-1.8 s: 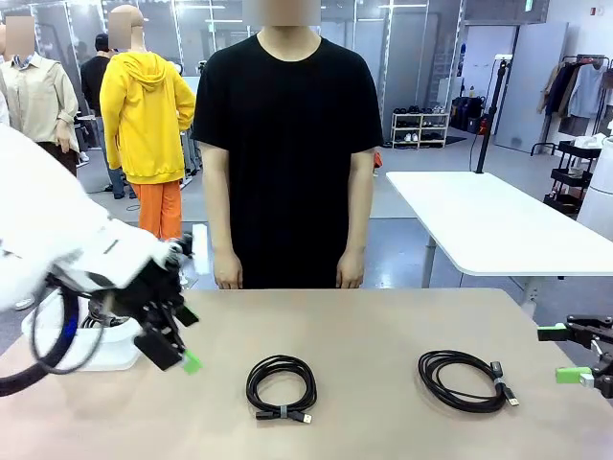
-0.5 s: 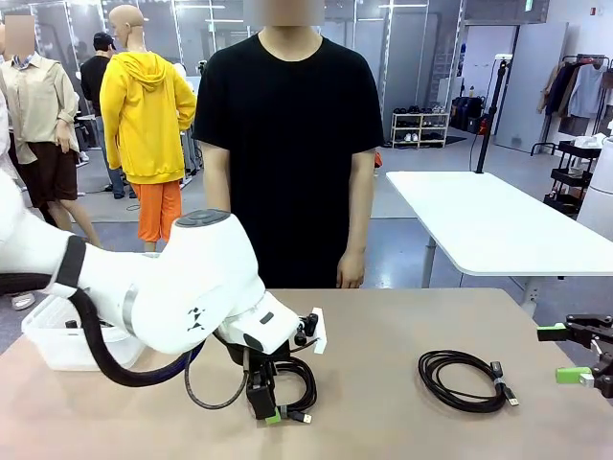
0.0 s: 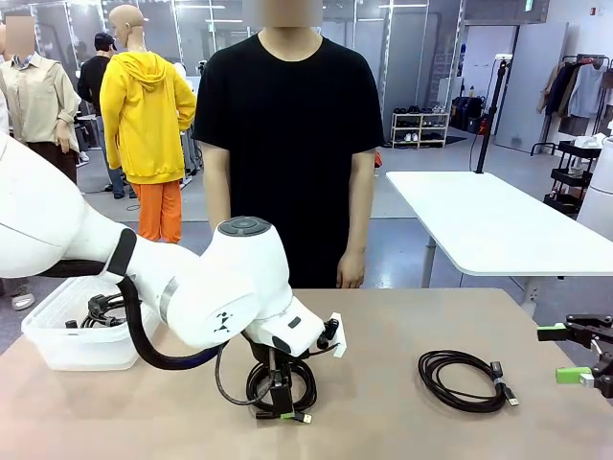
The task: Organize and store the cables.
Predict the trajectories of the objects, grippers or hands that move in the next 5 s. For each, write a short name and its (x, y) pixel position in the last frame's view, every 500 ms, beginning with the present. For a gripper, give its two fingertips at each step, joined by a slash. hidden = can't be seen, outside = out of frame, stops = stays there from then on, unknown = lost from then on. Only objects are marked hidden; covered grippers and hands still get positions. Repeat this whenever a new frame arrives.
small coiled black cable: (282, 388) (282, 388) (282, 388) (284, 381) (286, 359) (280, 339) (263, 314) (179, 262) (121, 252) (112, 267) (113, 285)
robot's left gripper: (288, 417)/(286, 374) (285, 425)/(284, 385) (288, 427)/(287, 400) (288, 416)/(288, 409) (287, 382)/(288, 375) (278, 364)/(279, 357) (267, 350)/(269, 343) (169, 286)/(172, 280) (106, 278)/(109, 272) (99, 299)/(102, 294) (102, 313)/(104, 308)

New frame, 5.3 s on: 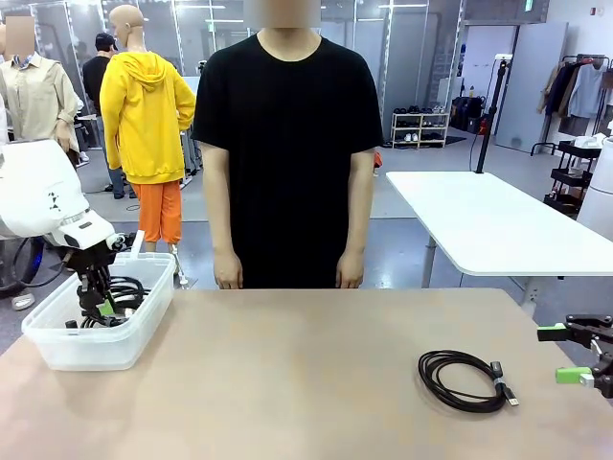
robot's left gripper: (102, 317)/(107, 303) (100, 315)/(106, 295) (98, 311)/(104, 286) (99, 312)/(106, 287) (99, 312)/(106, 287) (100, 286)/(100, 263) (68, 307)/(74, 279) (61, 323)/(71, 288) stops
robot's right gripper: (537, 336)/(554, 374) (537, 336)/(555, 374) (537, 336)/(554, 374) (537, 336)/(554, 374) (537, 336)/(554, 374) (536, 336)/(554, 374) (537, 336)/(554, 374) (537, 336)/(555, 374) (539, 335)/(558, 373) (546, 320)/(568, 364) (532, 316)/(547, 355)

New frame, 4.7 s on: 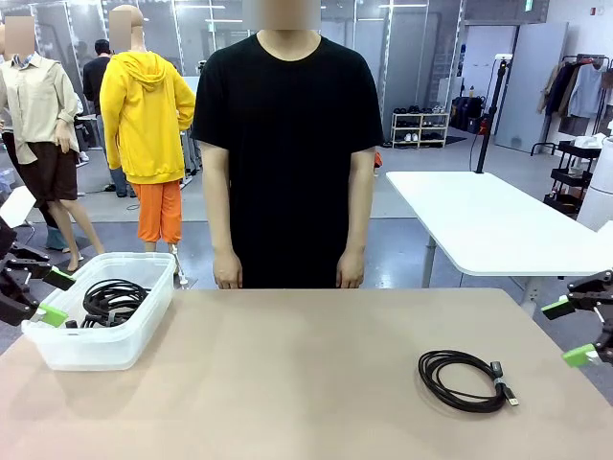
robot's right gripper: (544, 317)/(563, 359) (528, 317)/(542, 355) (527, 323)/(537, 359) (516, 339)/(518, 370) (512, 347)/(507, 374) (512, 347)/(507, 374) (521, 346)/(503, 370) (523, 366)/(486, 374) (519, 381)/(483, 386) (507, 389)/(495, 390) (504, 389)/(498, 389)

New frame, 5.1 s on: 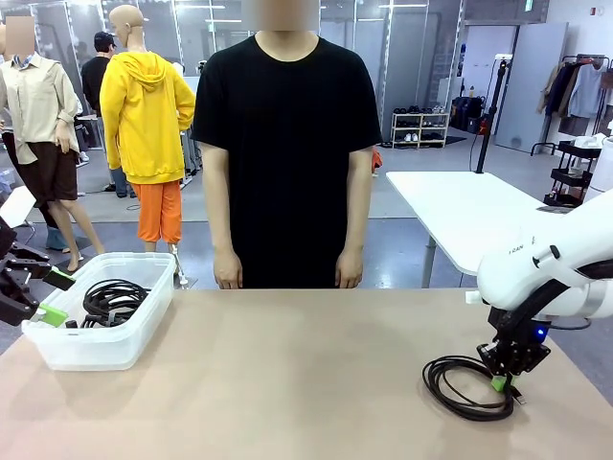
large coiled black cable: (470, 388) (470, 387) (477, 388) (457, 365) (377, 353) (299, 357) (277, 372) (280, 381) stops
robot's left gripper: (59, 323)/(69, 287) (59, 323)/(69, 287) (59, 323)/(69, 288) (59, 323)/(69, 288) (59, 322)/(68, 287) (59, 322)/(68, 287) (59, 322)/(68, 287) (59, 322)/(68, 287) (59, 322)/(68, 287) (84, 315)/(90, 285) (153, 316)/(147, 294)
robot's right gripper: (504, 389)/(498, 389) (504, 388)/(499, 389) (513, 386)/(506, 387) (501, 367)/(494, 366) (406, 349)/(399, 349) (328, 349)/(321, 349) (316, 368)/(303, 368) (325, 365)/(291, 365) (354, 337)/(312, 335) (437, 332)/(405, 336) (496, 333)/(472, 340)

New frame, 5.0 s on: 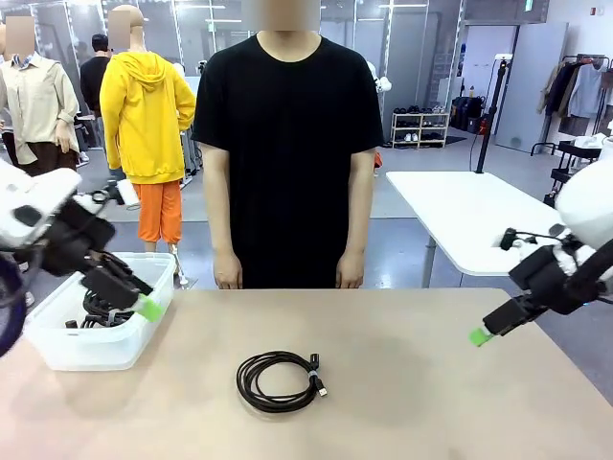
large coiled black cable: (280, 381) (280, 381) (280, 381) (280, 381) (280, 381) (280, 381) (280, 381) (280, 381) (281, 381) (285, 377) (280, 362)
robot's left gripper: (153, 316)/(147, 294) (252, 335)/(226, 317) (261, 334)/(234, 318) (277, 332)/(244, 319) (313, 349)/(269, 345) (326, 354)/(281, 351) (346, 369)/(303, 367) (334, 377)/(312, 376) (322, 379)/(318, 379) (324, 376)/(318, 376) (327, 358)/(320, 357)
robot's right gripper: (496, 333)/(472, 340) (512, 321)/(493, 331) stops

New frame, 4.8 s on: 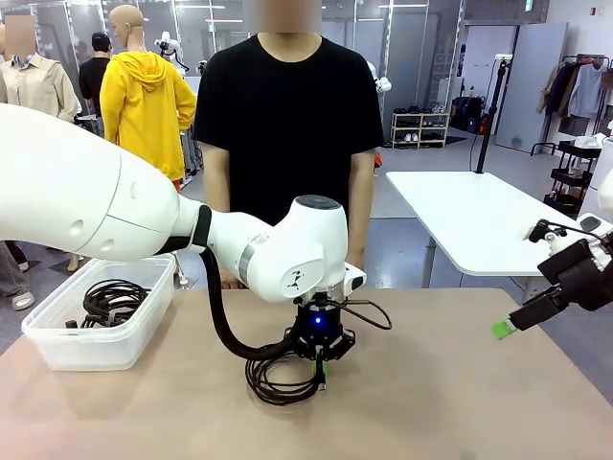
large coiled black cable: (284, 375) (274, 342) (269, 324) (248, 307) (171, 263) (102, 252) (85, 265) (95, 280) (105, 295) (109, 301) (109, 301)
robot's left gripper: (324, 370)/(320, 369) (321, 331)/(314, 330) (313, 322)/(306, 321) (302, 315)/(296, 313) (207, 252)/(201, 250) (138, 244)/(131, 242) (118, 270)/(111, 269) (130, 277)/(124, 276) (149, 279)/(113, 276) (150, 273)/(108, 270) (152, 273)/(110, 271)

